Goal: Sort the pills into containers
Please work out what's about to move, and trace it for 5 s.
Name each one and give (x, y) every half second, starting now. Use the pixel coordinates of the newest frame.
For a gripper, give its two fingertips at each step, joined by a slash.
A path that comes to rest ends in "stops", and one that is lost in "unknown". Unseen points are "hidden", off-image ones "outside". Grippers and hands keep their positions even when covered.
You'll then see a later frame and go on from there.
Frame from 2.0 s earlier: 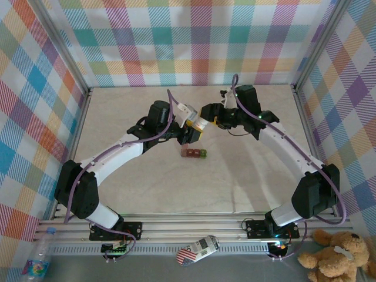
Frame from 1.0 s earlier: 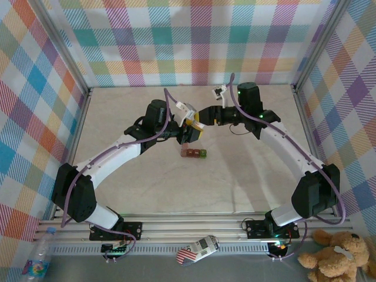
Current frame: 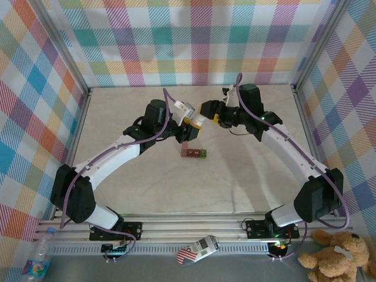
robot's right gripper: (198, 111)/(207, 117) (194, 111)/(202, 116) (195, 113)/(199, 114) (196, 116)/(202, 116) (205, 115)/(213, 121) (195, 112)/(204, 118) (193, 112)/(199, 115) (195, 117)/(198, 117) (199, 113)/(206, 114) (201, 109)/(211, 116) (193, 109)/(202, 114)

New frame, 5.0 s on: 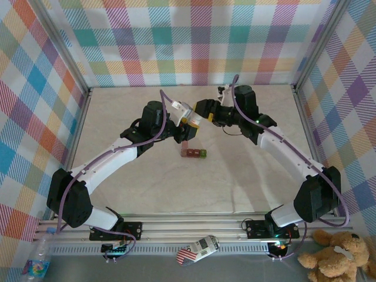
robot's right gripper: (193, 109)/(202, 114) (194, 111)/(199, 113) (197, 114)/(201, 114) (204, 106)/(212, 111) (196, 110)/(205, 117) (192, 111)/(200, 116) (192, 114)/(198, 116) (193, 117)/(197, 117) (194, 112)/(202, 114) (198, 108)/(207, 114) (191, 112)/(200, 117)

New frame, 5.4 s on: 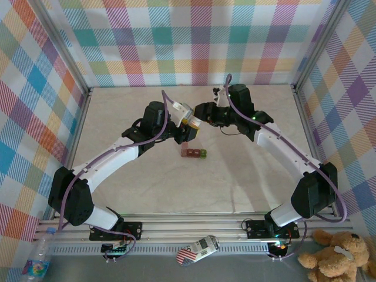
robot's right gripper: (192, 113)/(197, 116) (193, 117)/(197, 116) (193, 117)/(196, 116) (193, 116)/(196, 115) (192, 115)/(196, 115) (192, 115)/(196, 115) (192, 115)/(196, 115) (192, 116)/(196, 115) (197, 114)/(201, 114) (198, 115)/(201, 115) (204, 107)/(213, 111)

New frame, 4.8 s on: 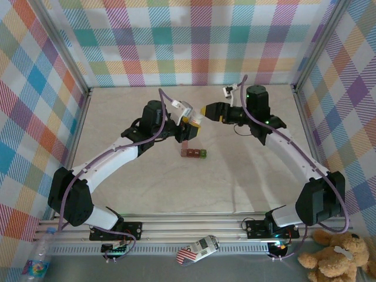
robot's right gripper: (201, 111)/(208, 113) (203, 108)/(213, 115) (192, 110)/(202, 116) (194, 113)/(199, 114) (199, 113)/(204, 113) (201, 108)/(210, 114) (193, 107)/(203, 113) (190, 108)/(198, 112) (193, 112)/(198, 112) (199, 109)/(205, 111) (195, 110)/(204, 114)

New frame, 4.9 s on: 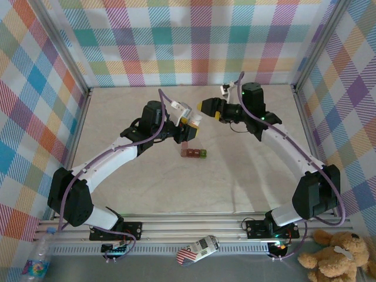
white pill bottle: (193, 123) (193, 123) (193, 123) (193, 123) (195, 123) (195, 124) (190, 124) (185, 127) (181, 129) (180, 133) (180, 140)
white bottle cap: (197, 116) (197, 116) (197, 116) (198, 116) (201, 114) (204, 110) hidden hidden hidden hidden hidden
robot's left gripper: (192, 124)/(197, 129) (192, 124)/(197, 129) (192, 124)/(198, 129) (192, 124)/(197, 129) (196, 124)/(201, 129) (196, 126)/(200, 131) (191, 125)/(196, 129) (183, 128)/(189, 132) (179, 130)/(186, 134) (178, 134)/(185, 137) (177, 142)/(183, 145)
robot's right gripper: (198, 108)/(206, 112) (191, 111)/(199, 115) (189, 112)/(196, 115) (191, 113)/(195, 115) (196, 111)/(198, 111) (202, 109)/(203, 108) (211, 115)/(216, 116) (227, 133)/(234, 134) (224, 140)/(236, 143) (216, 134)/(229, 136) (203, 146)/(216, 145)

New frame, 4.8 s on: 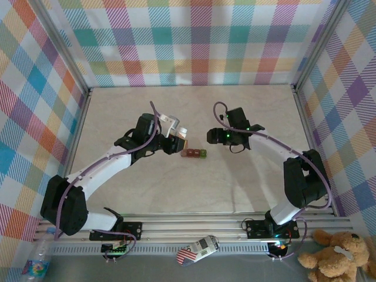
white pill bottle: (180, 136) (179, 145) (178, 149) (177, 152) (177, 153) (177, 153) (178, 155) stops
robot's left gripper: (178, 139)/(184, 142) (177, 148)/(183, 150) (174, 154)/(181, 156) (174, 156)/(180, 158) (173, 158)/(179, 161) (173, 157)/(180, 159) (173, 159)/(180, 161) stops
robot's right gripper: (209, 138)/(222, 138) (200, 151)/(213, 150) (202, 150)/(215, 149) (201, 150)/(215, 149) (200, 150)/(214, 149) (199, 147)/(213, 147) (200, 149)/(213, 149) stops

